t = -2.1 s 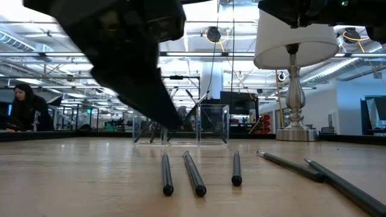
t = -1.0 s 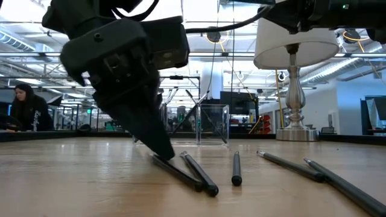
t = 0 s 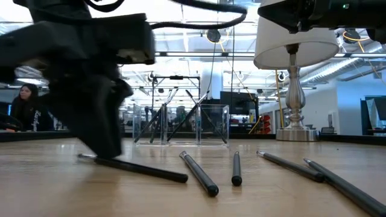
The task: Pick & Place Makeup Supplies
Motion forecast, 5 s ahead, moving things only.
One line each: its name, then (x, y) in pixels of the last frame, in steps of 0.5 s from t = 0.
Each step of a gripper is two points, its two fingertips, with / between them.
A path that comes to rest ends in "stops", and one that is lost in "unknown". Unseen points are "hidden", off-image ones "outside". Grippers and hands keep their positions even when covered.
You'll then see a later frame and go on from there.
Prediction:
black makeup brush: (133, 168) (106, 173) (104, 172) (104, 172) (104, 172) (114, 163) (131, 148) (146, 101) (164, 43) (181, 50) (183, 56)
black makeup brush: (199, 174) (199, 174) (199, 174) (199, 174) (199, 174) (203, 173) (209, 173) stops
robot's left gripper: (103, 159)/(91, 163) (75, 114)/(61, 114) (34, 143)/(0, 150) (44, 160)/(11, 170) (57, 161)/(27, 169) (26, 170)/(25, 170) (45, 141)/(45, 141) (78, 91)/(78, 91) (118, 31)/(118, 31) (150, 41)/(150, 41) (160, 40)/(160, 40)

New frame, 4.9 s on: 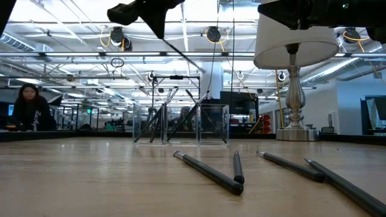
black makeup brush: (183, 55) (181, 58) (180, 81) (179, 99) (179, 108) (180, 117) stops
robot's left gripper: (159, 40)/(159, 40) (161, 40)/(161, 40) (164, 55)/(164, 55) (166, 74)/(166, 74) (165, 83)/(165, 83) (169, 68)/(161, 72) (130, 10)/(128, 9) (109, 11)/(105, 7) (108, 25)/(104, 20) (106, 34)/(102, 30) (106, 28)/(103, 24)
robot's right gripper: (261, 9)/(261, 10) (261, 10)/(261, 11) (261, 12)/(261, 13) (261, 12)/(261, 12) (261, 11)/(261, 11) (261, 11)/(261, 11) (261, 11)/(261, 11) (261, 11)/(261, 11) (261, 11)/(261, 12) (261, 10)/(261, 10) (259, 17)/(259, 18)

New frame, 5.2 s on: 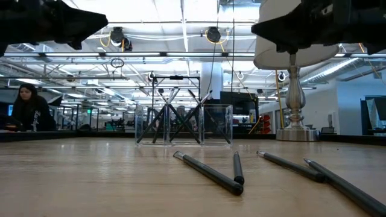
black makeup brush: (209, 172) (209, 172) (209, 172) (209, 172) (209, 172) (209, 172) (209, 172) (209, 172) (209, 172) (199, 173) (197, 174)
black makeup brush: (238, 168) (238, 168) (238, 168) (238, 168) (238, 168) (238, 168) (238, 168) (238, 168) (238, 168) (230, 168) (227, 168)
black makeup brush: (291, 166) (291, 166) (291, 166) (291, 166) (291, 166) (291, 166) (291, 166) (291, 166) (291, 166) (256, 164) (260, 164)
black makeup brush: (349, 190) (349, 190) (349, 190) (349, 190) (349, 190) (349, 190) (349, 190) (349, 190) (353, 188) (264, 169) (345, 170)
robot's left gripper: (108, 21)/(106, 17) (113, 45)/(113, 42) (113, 41)/(113, 39) (113, 33)/(112, 31) (113, 34)/(112, 32) (113, 37)/(113, 35) (113, 42)/(113, 39) stops
robot's right gripper: (256, 28)/(256, 29) (256, 45)/(256, 45) (253, 57)/(252, 58) (265, 51)/(263, 52) (300, 87)/(297, 87) (313, 97)/(301, 99) (316, 117)/(289, 118) (320, 151)/(295, 150) (326, 161)/(316, 160) (323, 161)/(323, 161) (326, 126)/(326, 126)

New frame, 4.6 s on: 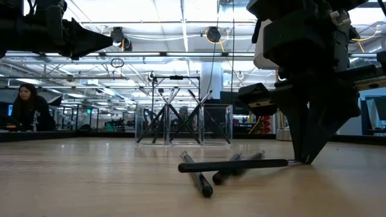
black makeup brush: (248, 163) (263, 165) (260, 164) (257, 164) (255, 164) (253, 164) (250, 163) (249, 163) (250, 163) (248, 163) (240, 162)
black makeup brush: (241, 165) (371, 172) hidden hidden hidden hidden (312, 159) (290, 156) (305, 156) (317, 155) (315, 155)
robot's left gripper: (113, 42)/(113, 40) (113, 42)/(113, 40) (113, 43)/(113, 40) (113, 43)/(113, 40) (113, 43)/(113, 41) (113, 43)/(113, 41) (113, 44)/(113, 41) (113, 44)/(113, 42) (113, 50)/(113, 48) stops
robot's right gripper: (324, 162)/(324, 162) (317, 114)/(317, 114) (323, 102)/(321, 102) outside outside outside outside (304, 104)/(290, 102) (315, 118)/(297, 117) (325, 154)/(307, 150) (344, 162)/(326, 158)

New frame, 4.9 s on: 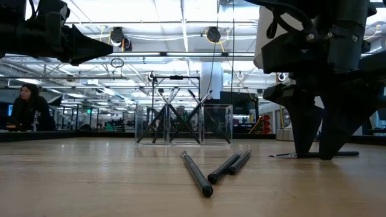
black makeup brush: (314, 155) (319, 155) (324, 155) (329, 156) (315, 130) (270, 52) (236, 23) (220, 45) (207, 65) (206, 78) (205, 91)
robot's right gripper: (342, 160)/(325, 156) (354, 180)/(343, 177) (352, 181)/(350, 181) (318, 146)/(318, 146) (306, 125)/(306, 125) (257, 44)/(257, 44) outside (225, 18)/(225, 18) (211, 57)/(211, 57) (206, 74)/(206, 74) (210, 85)/(210, 85)

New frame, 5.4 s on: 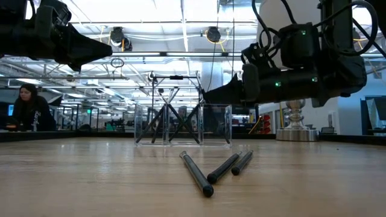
black makeup brush: (204, 101) (206, 115) stops
robot's right gripper: (214, 94)/(214, 94) (213, 88)/(214, 88) (228, 51)/(225, 53) (261, 68)/(254, 68) (255, 74)/(250, 72) (256, 73)/(250, 72) (255, 73)/(249, 73) (261, 86)/(254, 85) (261, 78)/(254, 79) (254, 94)/(246, 94) (269, 120)/(259, 120)

